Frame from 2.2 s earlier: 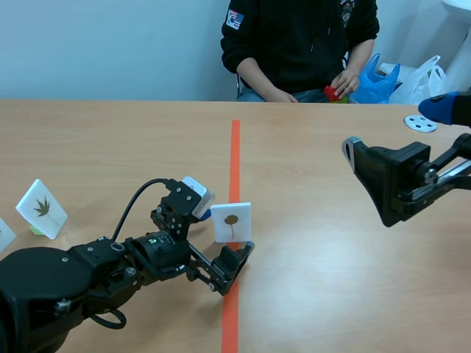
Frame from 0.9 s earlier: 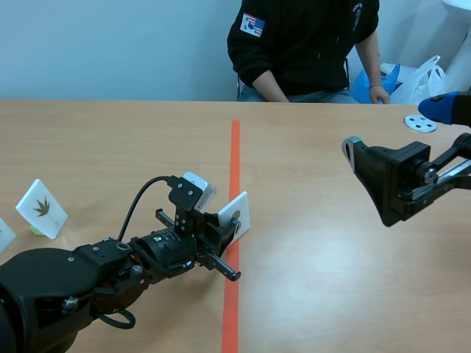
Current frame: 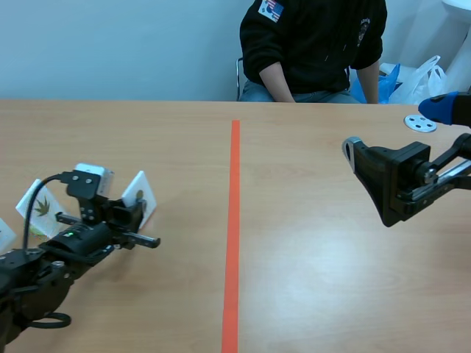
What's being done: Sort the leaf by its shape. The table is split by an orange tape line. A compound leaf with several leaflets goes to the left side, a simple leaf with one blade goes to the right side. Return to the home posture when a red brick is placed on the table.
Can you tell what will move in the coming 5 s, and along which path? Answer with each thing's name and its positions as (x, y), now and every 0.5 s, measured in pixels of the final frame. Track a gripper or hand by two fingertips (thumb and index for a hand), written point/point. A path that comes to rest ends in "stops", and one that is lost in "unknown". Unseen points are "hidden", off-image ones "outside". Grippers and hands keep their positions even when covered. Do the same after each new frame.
white card with round leaf: (138, 201) (67, 215) (63, 213) (68, 214) stops
white card with palmate leaf: (41, 209) (41, 209) (35, 208) (32, 210) stops
white card with grass sprig: hidden hidden hidden hidden (417, 59) (301, 114) (250, 179) (243, 212) (240, 215) stops
hand on the right: outside outside (360, 104)/(367, 109) outside (387, 71)/(403, 83) (270, 135)/(309, 146) (217, 200)/(267, 209) (209, 207)/(276, 229) (262, 153)/(312, 173) (337, 100)/(349, 104) (337, 102)/(352, 104)
robot's left gripper: (136, 201)/(137, 201) (65, 216)/(66, 216) (48, 214)/(78, 218) (64, 202)/(102, 209) (9, 121)/(61, 134) (39, 83)/(93, 109) (39, 90)/(91, 115) stops
robot's right gripper: (350, 148)/(420, 113) (350, 143)/(420, 108) (350, 143)/(420, 107) (350, 143)/(420, 107) (350, 143)/(420, 107) (350, 143)/(420, 107) (350, 143)/(420, 107) (350, 143)/(420, 107) (350, 143)/(420, 107) (350, 145)/(420, 109) (375, 190)/(433, 162)

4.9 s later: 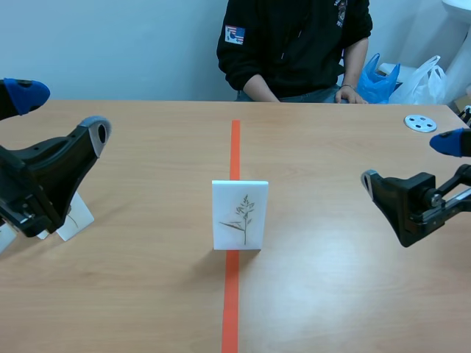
white card with grass sprig: (240, 215) (240, 215) (240, 215) (240, 215) (239, 216) (238, 217) (241, 215) (347, 169) (451, 207) (470, 225) (470, 232)
robot's right gripper: (371, 181)/(433, 150) (322, 232)/(357, 193) (258, 244)/(287, 203) (213, 254)/(246, 212) (226, 249)/(241, 229) (233, 240)/(235, 237) (240, 230)/(242, 227) (331, 176)/(334, 175) (461, 213)/(466, 213) outside outside

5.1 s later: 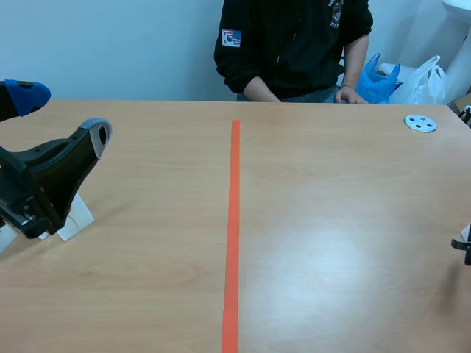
hand on the left: outside outside outside outside outside outside outside (225, 217)/(238, 238) (236, 163)/(186, 219) (248, 135)/(217, 169) (260, 108)/(248, 119)
robot's right gripper: outside outside outside (470, 76)/outside (350, 146)/(412, 118) (327, 147)/(387, 119) stops

